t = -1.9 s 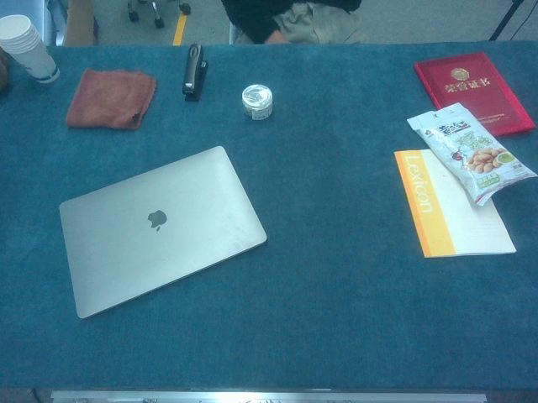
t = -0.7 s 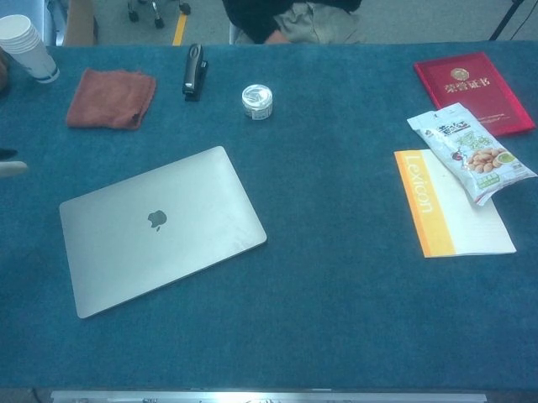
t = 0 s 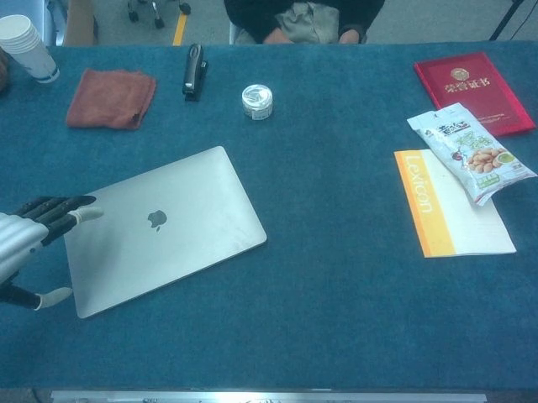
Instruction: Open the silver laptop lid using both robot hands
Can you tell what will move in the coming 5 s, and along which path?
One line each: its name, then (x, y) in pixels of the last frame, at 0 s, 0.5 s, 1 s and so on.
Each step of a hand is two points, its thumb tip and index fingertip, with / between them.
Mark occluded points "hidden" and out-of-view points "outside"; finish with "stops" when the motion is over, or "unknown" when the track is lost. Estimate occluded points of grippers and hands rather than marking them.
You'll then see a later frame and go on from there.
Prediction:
silver laptop: (161, 230) (161, 230) (161, 230) (161, 229) (162, 224) (164, 213) (166, 204) (168, 199) stops
left robot hand: (71, 290)/(103, 212) (83, 308)/(113, 231) (104, 311)/(131, 235) (107, 311)/(135, 237) (106, 303)/(134, 231) (102, 284)/(129, 214) (104, 269)/(133, 201) (108, 256)/(137, 189) (97, 231)/(112, 177) (80, 208)/(83, 171) (53, 216)/(82, 158)

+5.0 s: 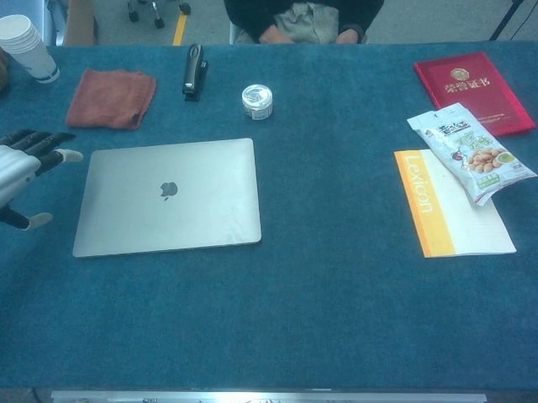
silver laptop: (169, 197) (169, 197) (169, 197) (169, 197) (169, 197) (169, 197) (169, 197) (177, 197) (192, 196) (202, 195) (202, 195)
left robot hand: (51, 217)/(82, 157) (66, 229)/(110, 172) (78, 232)/(124, 178) (83, 226)/(128, 173) (83, 216)/(127, 164) (77, 205)/(121, 154) (78, 204)/(122, 152) (89, 203)/(134, 153) (104, 201)/(150, 152) (99, 193)/(142, 139) (29, 177)/(55, 101)

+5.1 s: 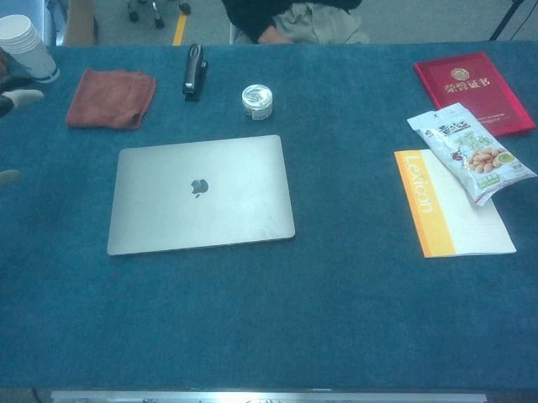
silver laptop: (202, 195) (202, 195) (202, 195) (202, 195) (202, 195) (202, 195) (202, 195) (202, 195) (200, 189) (198, 179) (195, 170)
right robot hand: outside (446, 188)/(424, 75) (348, 221)/(305, 122) (272, 243)/(219, 159) (242, 246)/(190, 171) (214, 252)/(162, 181) (209, 250)/(160, 182) (201, 251)/(153, 184) (195, 242)/(151, 183) (190, 221)/(149, 170) (185, 199)/(141, 147)

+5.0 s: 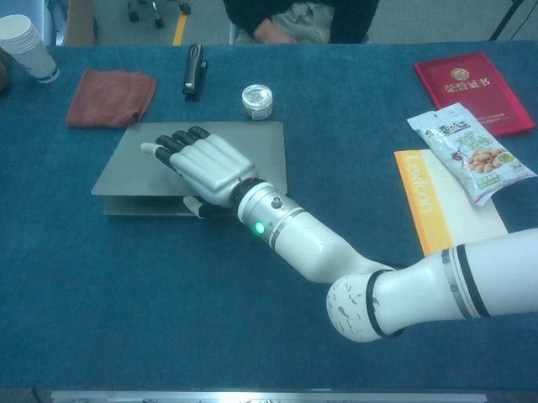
silver laptop: (195, 170) (192, 165) (192, 164) (192, 164) (192, 164) (192, 165) (192, 163) (192, 152) (192, 124) (194, 113) (197, 107)
left robot hand: outside outside outside (35, 249)/(85, 184) (56, 254)/(105, 191) (72, 262)/(121, 203) (76, 266)/(125, 207) (76, 267)/(125, 209) (75, 266)/(125, 208) stops
right robot hand: (185, 199)/(141, 147) (179, 182)/(134, 128) (177, 170)/(132, 115) (177, 162)/(133, 106) (178, 158)/(132, 102) (177, 156)/(131, 99) (189, 139)/(145, 80) (210, 102)/(169, 41) (234, 58)/(197, 0) (242, 39)/(207, 0) (261, 15)/(227, 0)

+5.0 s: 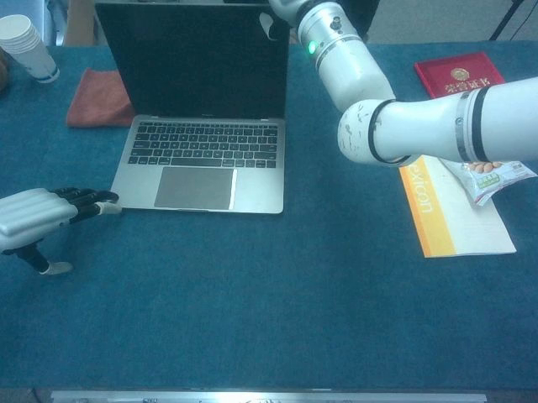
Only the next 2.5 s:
left robot hand: (71, 267)/(121, 210) (66, 260)/(115, 201) (33, 216)/(64, 147) (0, 176)/(9, 101) outside outside
right robot hand: (261, 15)/(227, 0) (258, 9)/(229, 0) (315, 10)/(292, 0) (450, 31)/(440, 0) (534, 59)/(536, 0) outside

